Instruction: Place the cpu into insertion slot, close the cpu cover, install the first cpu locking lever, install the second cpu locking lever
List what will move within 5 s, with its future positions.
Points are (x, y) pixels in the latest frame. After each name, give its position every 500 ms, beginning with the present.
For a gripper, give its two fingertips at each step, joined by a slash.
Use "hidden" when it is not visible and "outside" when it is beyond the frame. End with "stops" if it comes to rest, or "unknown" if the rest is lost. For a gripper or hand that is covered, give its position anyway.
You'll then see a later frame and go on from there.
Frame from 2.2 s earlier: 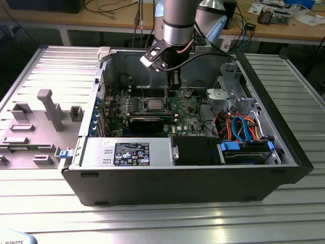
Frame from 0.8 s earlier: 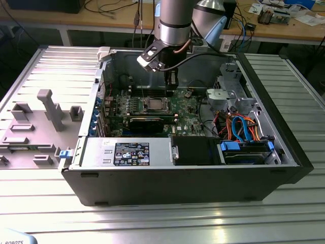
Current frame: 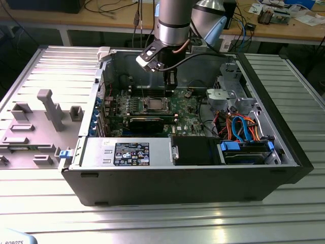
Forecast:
first metal CPU locking lever: (165, 100) (162, 101) (162, 101) (162, 101) (161, 101) (159, 102) (157, 104) (157, 106) stops
gripper: (168, 95)/(168, 95) (161, 96)/(161, 96) (161, 96)/(161, 96) (161, 96)/(161, 96) (161, 96)/(161, 96) (156, 97)/(156, 97) (151, 98)/(151, 98) (149, 101)/(149, 100) stops

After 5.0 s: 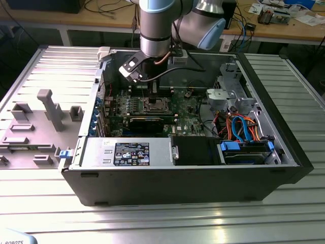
gripper: (150, 102)/(150, 102) (155, 102)/(155, 102) (155, 102)/(155, 102) (155, 102)/(155, 102) (155, 102)/(155, 102) (155, 102)/(155, 102) (155, 102)/(155, 101) (155, 101)/(155, 101) (155, 101)/(155, 101) (156, 100)/(156, 100) (156, 98)/(156, 98)

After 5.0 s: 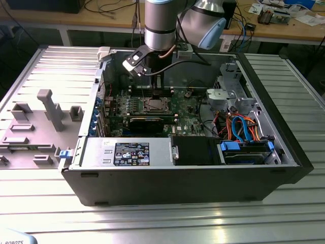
gripper: (156, 98)/(156, 98) (156, 98)/(156, 97) (156, 97)/(156, 97) (156, 97)/(156, 97) (156, 95)/(156, 95) (156, 95)/(156, 94) (156, 93)/(156, 93) (156, 90)/(156, 90) (156, 87)/(156, 87) stops

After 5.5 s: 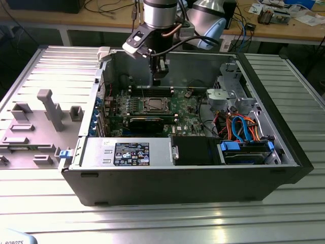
gripper: (156, 85)/(156, 85) (152, 85)/(152, 85) (150, 85)/(150, 85) (150, 85)/(150, 85) (150, 85)/(150, 85) (150, 85)/(150, 84) (151, 85)/(151, 84) (151, 84)/(151, 84) (151, 84)/(151, 84) (148, 84)/(148, 84) (148, 84)/(148, 84)

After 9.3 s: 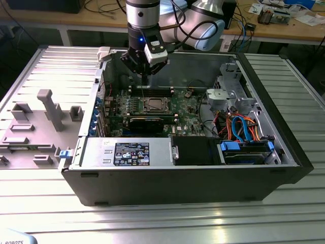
gripper: (145, 84)/(145, 84) (145, 84)/(145, 84) (145, 84)/(144, 84) (141, 85)/(141, 85) (140, 86)/(140, 86) (138, 87)/(138, 87) (137, 88)/(137, 88) (137, 86)/(137, 86) stops

